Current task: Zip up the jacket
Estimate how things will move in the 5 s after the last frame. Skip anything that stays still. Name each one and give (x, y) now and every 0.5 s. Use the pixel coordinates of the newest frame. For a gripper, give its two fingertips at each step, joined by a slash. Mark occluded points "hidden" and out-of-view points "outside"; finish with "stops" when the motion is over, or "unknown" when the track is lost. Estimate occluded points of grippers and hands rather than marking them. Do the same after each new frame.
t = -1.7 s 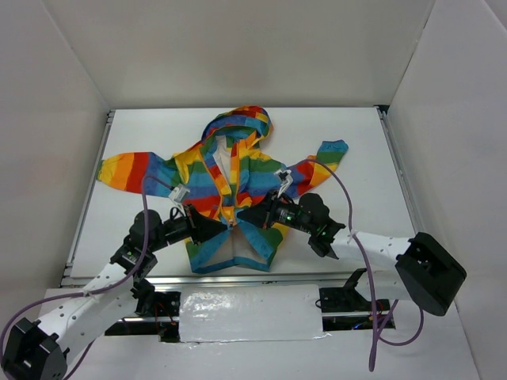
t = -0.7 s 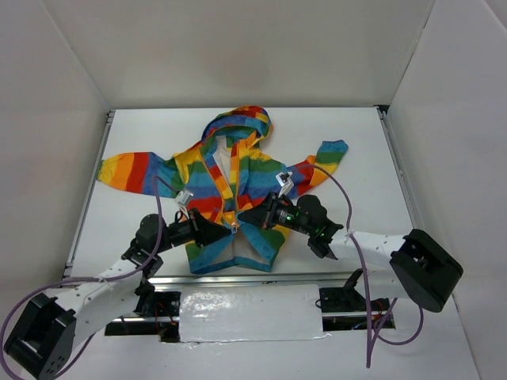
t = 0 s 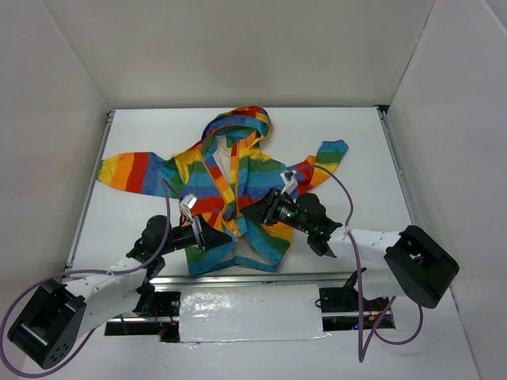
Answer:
robot's left gripper: (231, 237)/(232, 237) (231, 237)/(232, 237) (231, 237)/(232, 237) (230, 237)/(230, 237) (208, 233)/(209, 233) (205, 237)/(206, 237) (207, 238)/(207, 238) (208, 240)/(208, 240) (217, 234)/(217, 234) (223, 226)/(223, 226) (222, 221)/(222, 222)
robot's right gripper: (241, 209)/(244, 210) (240, 218)/(247, 218) (234, 246)/(244, 249) (238, 239)/(249, 241) (224, 258)/(239, 255) (229, 264)/(248, 260) (231, 269)/(243, 266) (233, 263)/(234, 263) (238, 241)/(238, 241) (239, 226)/(239, 226) (249, 218)/(249, 218)

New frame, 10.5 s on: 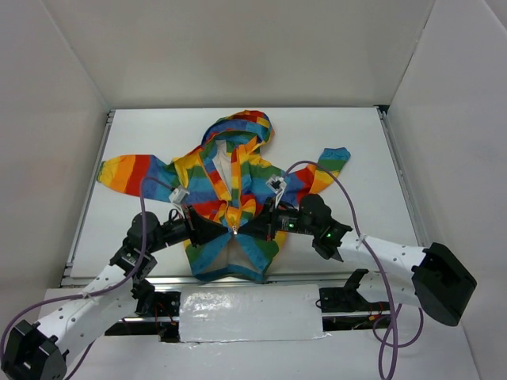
robot's left gripper: (227, 228)/(227, 228) (230, 234)/(230, 234) (233, 241)/(233, 242) (235, 242)/(235, 242) (236, 242)/(237, 243) (238, 253)/(238, 253) (240, 257)/(240, 257) stops
robot's right gripper: (239, 229)/(239, 229) (240, 234)/(240, 234) (242, 236)/(242, 236) (245, 240)/(245, 240) (243, 239)/(243, 239) (245, 248)/(245, 248) (245, 250)/(247, 250) (242, 245)/(248, 243) (246, 236)/(258, 232) (244, 269)/(254, 269) (239, 264)/(247, 266)

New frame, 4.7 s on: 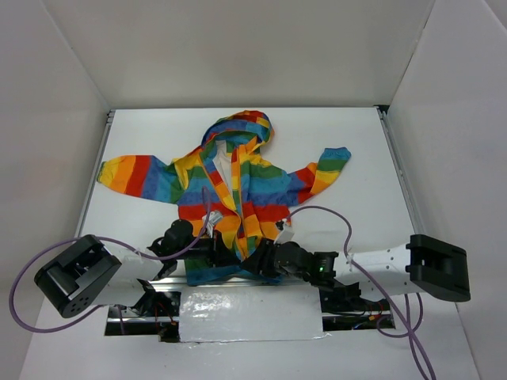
robot's left gripper: (240, 260)/(241, 261) (241, 260)/(241, 261) (241, 260)/(241, 261) (241, 260)/(241, 261) (241, 260)/(241, 261) (241, 260)/(242, 260) (243, 259)/(244, 259) (245, 259)/(246, 259) (246, 260)/(246, 260) (247, 261)/(247, 261) (246, 251)/(247, 251)
robot's right gripper: (241, 265)/(250, 267) (239, 263)/(246, 265) (240, 263)/(245, 265) (240, 263)/(244, 264) (241, 263)/(242, 263) (242, 263)/(242, 263) (243, 261)/(243, 261) (245, 257)/(245, 257) (245, 251)/(245, 251) (244, 242)/(244, 242) (239, 201)/(239, 201)

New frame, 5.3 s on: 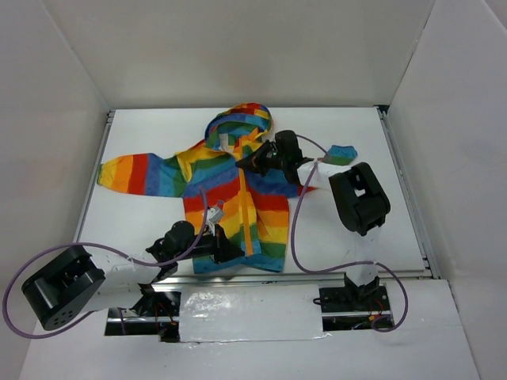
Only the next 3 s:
robot's left gripper: (244, 252)/(245, 253) (245, 255)/(245, 255) (243, 251)/(246, 253) (212, 201)/(235, 199) (103, 190)/(130, 171) (76, 217)/(105, 199) (91, 220)/(121, 204)
robot's right gripper: (237, 163)/(237, 163) (234, 115)/(234, 115) (242, 100)/(247, 106) (277, 60)/(294, 72) (333, 175)/(356, 171) (357, 213)/(384, 216) (356, 215)/(384, 218)

